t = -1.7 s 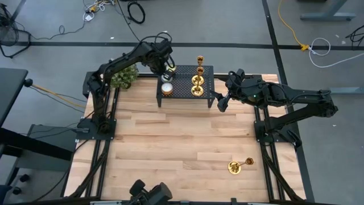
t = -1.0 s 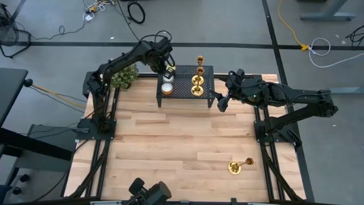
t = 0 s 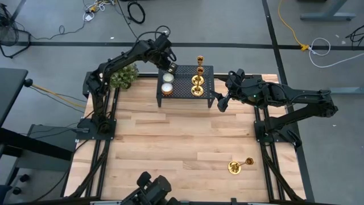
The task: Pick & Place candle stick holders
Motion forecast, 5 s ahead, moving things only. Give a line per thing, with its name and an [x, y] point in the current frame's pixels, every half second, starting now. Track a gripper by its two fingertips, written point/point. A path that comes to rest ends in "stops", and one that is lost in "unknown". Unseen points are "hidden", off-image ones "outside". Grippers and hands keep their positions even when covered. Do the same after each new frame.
robot's left gripper: [169, 68]/[169, 68] [170, 67]/[170, 67] [169, 68]/[169, 68] [169, 69]/[169, 69] [168, 71]/[168, 71] [167, 71]/[167, 71] [170, 68]/[170, 68] [171, 74]/[172, 74] [174, 84]/[174, 85] [169, 83]/[169, 84] [170, 86]/[171, 87]
robot's right gripper: [209, 90]/[217, 78] [210, 88]/[219, 76] [210, 88]/[219, 76] [210, 88]/[219, 76] [210, 88]/[219, 76] [210, 88]/[219, 76] [210, 88]/[219, 76] [210, 88]/[219, 76] [211, 89]/[219, 78] [210, 95]/[217, 83] [209, 109]/[211, 95]

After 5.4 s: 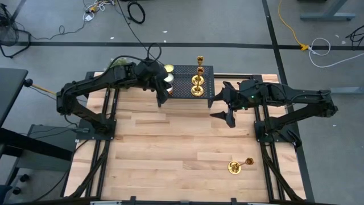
robot's right gripper: [210, 115]/[210, 101] [214, 132]/[211, 116] [225, 148]/[218, 133] [231, 159]/[223, 143] [238, 163]/[229, 148] [243, 160]/[235, 145] [244, 160]/[235, 146] [237, 157]/[229, 142] [237, 163]/[228, 148] [244, 166]/[235, 152] [251, 170]/[239, 157]

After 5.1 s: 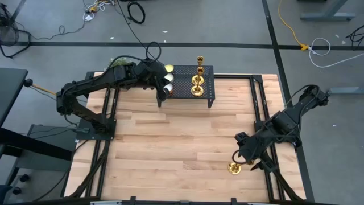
tall gold candlestick holder: [241, 165] [241, 165] [241, 165] [240, 164] [240, 164] [240, 163] [238, 160] [237, 158] [236, 155] [234, 152] [231, 138]
robot's right gripper: [252, 171]/[240, 158] [251, 172]/[240, 160] [249, 169]/[242, 162] [248, 168]/[243, 163] [248, 168]/[243, 163] [247, 168]/[243, 162] [242, 163]/[238, 158] [239, 161]/[236, 155] [238, 160]/[235, 154] [237, 154]/[234, 149] [235, 138]/[233, 133]

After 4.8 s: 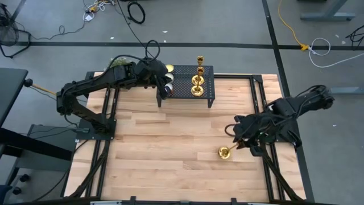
tall gold candlestick holder: [231, 149] [231, 119] [230, 92] [228, 70] [231, 54] [240, 75] [242, 93] [242, 100] [242, 101] [242, 98] [242, 95]
robot's right gripper: [237, 149]/[234, 143] [233, 117]/[233, 111] [235, 93]/[237, 87] [229, 70]/[231, 66] [230, 44]/[234, 40] [227, 41]/[227, 41] [232, 41]/[232, 41] [236, 50]/[236, 50] [240, 64]/[244, 60] [237, 77]/[243, 68] [232, 94]/[235, 86]

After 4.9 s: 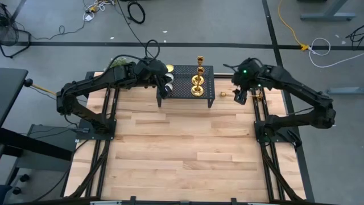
tall gold candlestick holder: [242, 96] [242, 92] [242, 91] [242, 91] [242, 93] [242, 93] [242, 93] [242, 93] [243, 92] [243, 84] [239, 68]
robot's right gripper: [233, 91]/[236, 83] [232, 94]/[233, 87] [230, 91]/[230, 84] [231, 95]/[231, 89] [231, 94]/[231, 91] [231, 95]/[231, 91] [230, 96]/[231, 91] [231, 94]/[231, 92] [232, 93]/[232, 93] [232, 82]/[232, 81] [229, 64]/[229, 63]

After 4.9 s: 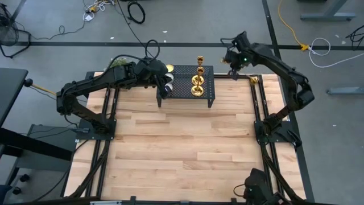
tall gold candlestick holder: [241, 71] [231, 55] [221, 48] [212, 45] [206, 48] [202, 52] [202, 55] [202, 56] [202, 57] [201, 56] [201, 53]
robot's right gripper: [230, 67]/[230, 67] [224, 50]/[224, 50] [213, 40]/[213, 40] [208, 39]/[208, 39] [203, 42]/[203, 42] [202, 47]/[202, 47] [201, 49]/[202, 49] stops

